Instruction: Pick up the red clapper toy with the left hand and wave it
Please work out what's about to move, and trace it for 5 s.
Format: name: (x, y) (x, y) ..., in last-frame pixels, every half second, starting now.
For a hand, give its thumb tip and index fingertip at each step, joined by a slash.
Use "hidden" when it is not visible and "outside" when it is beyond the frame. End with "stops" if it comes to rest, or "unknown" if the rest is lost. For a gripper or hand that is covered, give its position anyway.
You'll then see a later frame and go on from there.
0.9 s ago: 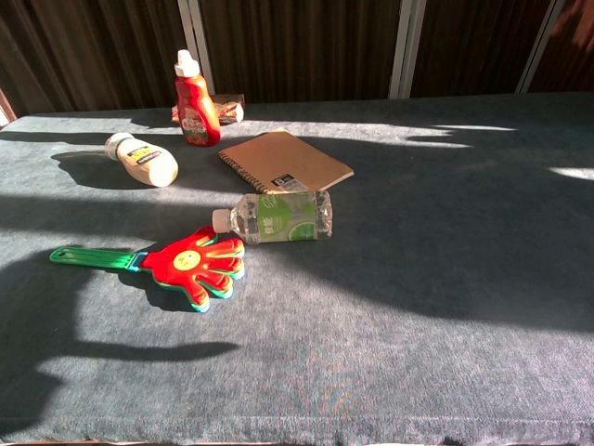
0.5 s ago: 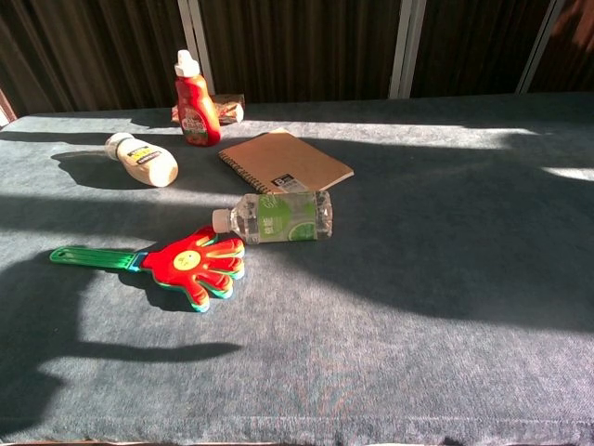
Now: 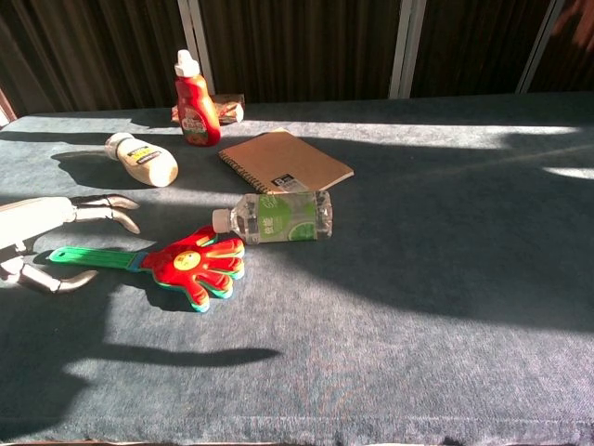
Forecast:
red hand-shaped clapper toy: (167, 266) (167, 266) (166, 266) (164, 264) (172, 255) (171, 232) (142, 147) (13, 42) (128, 98) hidden (45, 42)
left robot hand: (97, 272)/(139, 232) (120, 271)/(151, 243) (130, 274)/(152, 250) (129, 274)/(146, 252) (131, 262)/(149, 240) (127, 241)/(147, 226) (101, 177)/(119, 190) (9, 53)/(55, 95) (70, 129)/(88, 159) (12, 33)/(29, 56) (25, 68)/(58, 104)

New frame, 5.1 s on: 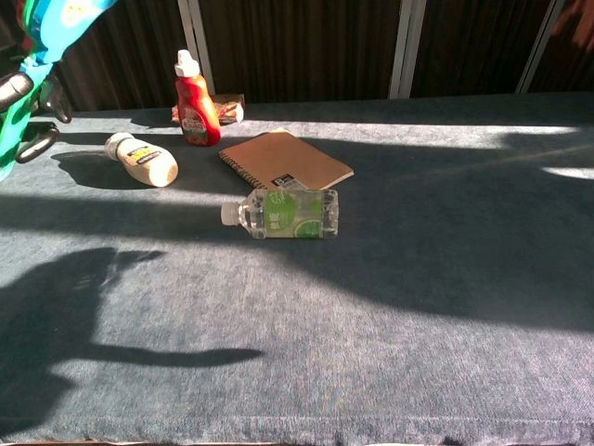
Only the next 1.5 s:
red hand-shaped clapper toy: (45, 42) (189, 225) (179, 253) (175, 264)
left robot hand: (31, 82)/(68, 121) (147, 239)/(167, 215) (131, 261)/(166, 219) (52, 263)/(97, 189)

